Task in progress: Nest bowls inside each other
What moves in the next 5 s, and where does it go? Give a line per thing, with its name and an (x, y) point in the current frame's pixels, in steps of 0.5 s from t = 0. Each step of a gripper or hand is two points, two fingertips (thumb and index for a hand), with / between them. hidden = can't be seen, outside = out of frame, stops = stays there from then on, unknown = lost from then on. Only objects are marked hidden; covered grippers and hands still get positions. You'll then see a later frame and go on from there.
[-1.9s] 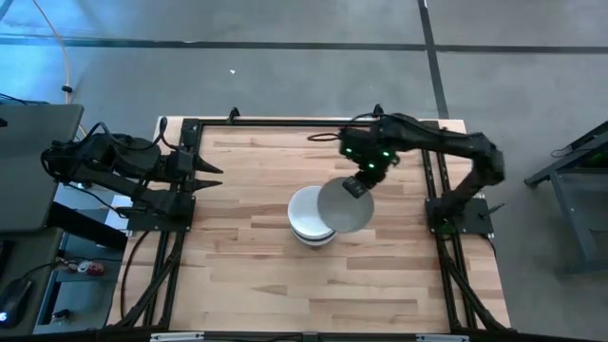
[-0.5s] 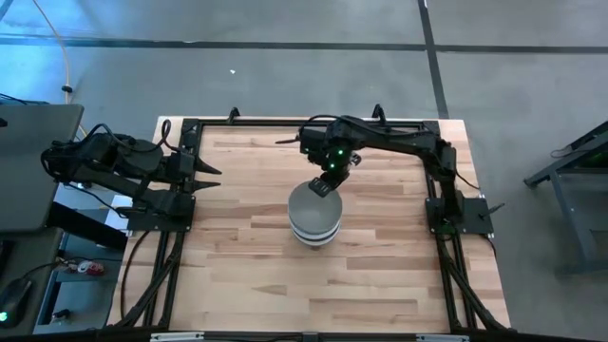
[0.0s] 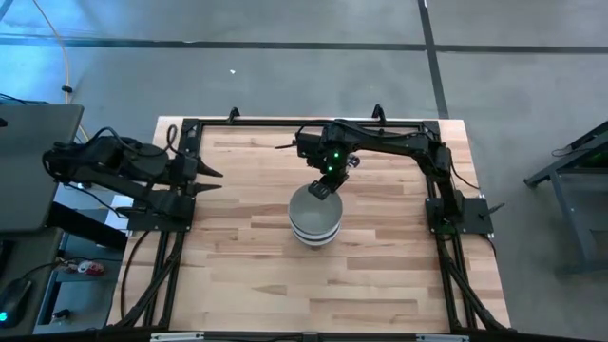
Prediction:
robot's left gripper: (223, 177)/(222, 186) (226, 180)/(225, 189) (221, 177)/(220, 186) (221, 177)/(220, 186) (222, 174)/(222, 183) (221, 174)/(219, 184) (212, 159)/(213, 168) (220, 165)/(222, 173) (217, 161)/(220, 169) (214, 154)/(218, 161) (229, 166)/(230, 174)
robot's right gripper: (333, 193)/(333, 193) (331, 197)/(331, 197) (331, 197)/(331, 197) (327, 196)/(329, 193) (321, 190)/(322, 183) (356, 182)/(352, 172) (396, 181)/(391, 170) (424, 169)/(420, 157) (456, 153)/(452, 141) (450, 162)/(447, 150) (448, 165)/(446, 153)

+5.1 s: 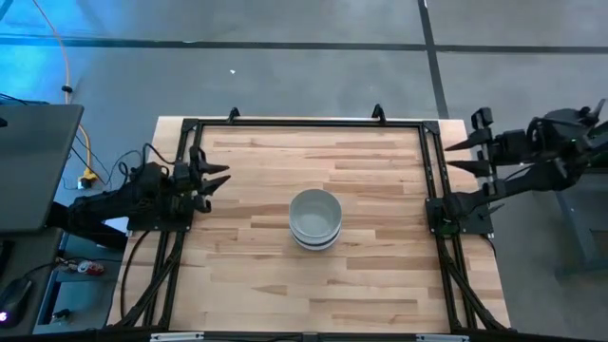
robot's left gripper: (230, 168)/(231, 176) (238, 179)/(239, 186) stops
robot's right gripper: (444, 164)/(442, 153) (440, 163)/(438, 151) (419, 171)/(417, 161) (416, 164)/(416, 155) (425, 160)/(426, 151) (429, 168)/(430, 159) (415, 186)/(415, 177) (402, 193)/(403, 184) (399, 194)/(399, 185) (388, 192)/(388, 184) (384, 203)/(384, 195)

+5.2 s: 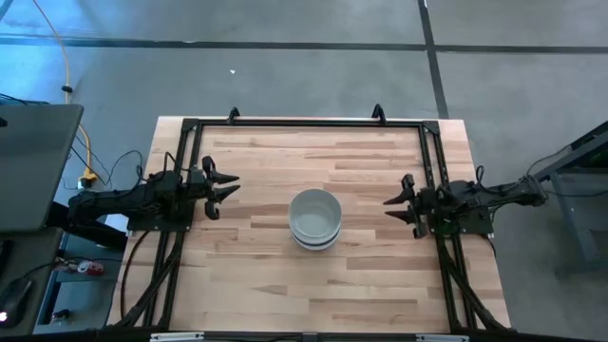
robot's right gripper: (385, 212)/(383, 204) (382, 218)/(380, 212) (378, 199)/(378, 195) (378, 195)/(378, 191) (380, 207)/(379, 202) (377, 199)/(377, 195) (377, 198)/(377, 194) (377, 199)/(377, 195) (380, 212)/(379, 207) stops

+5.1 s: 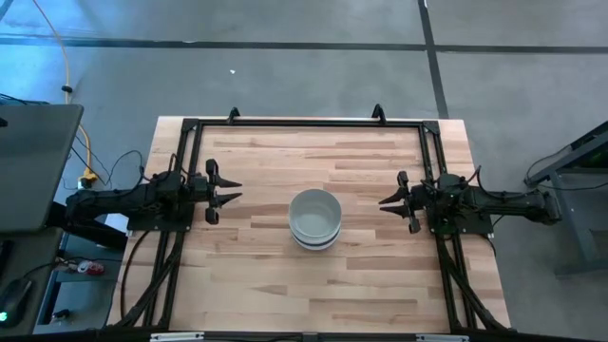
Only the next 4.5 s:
human hand: outside outside outside outside outside outside (0, 314)/(10, 303) (0, 302)/(9, 289) stops

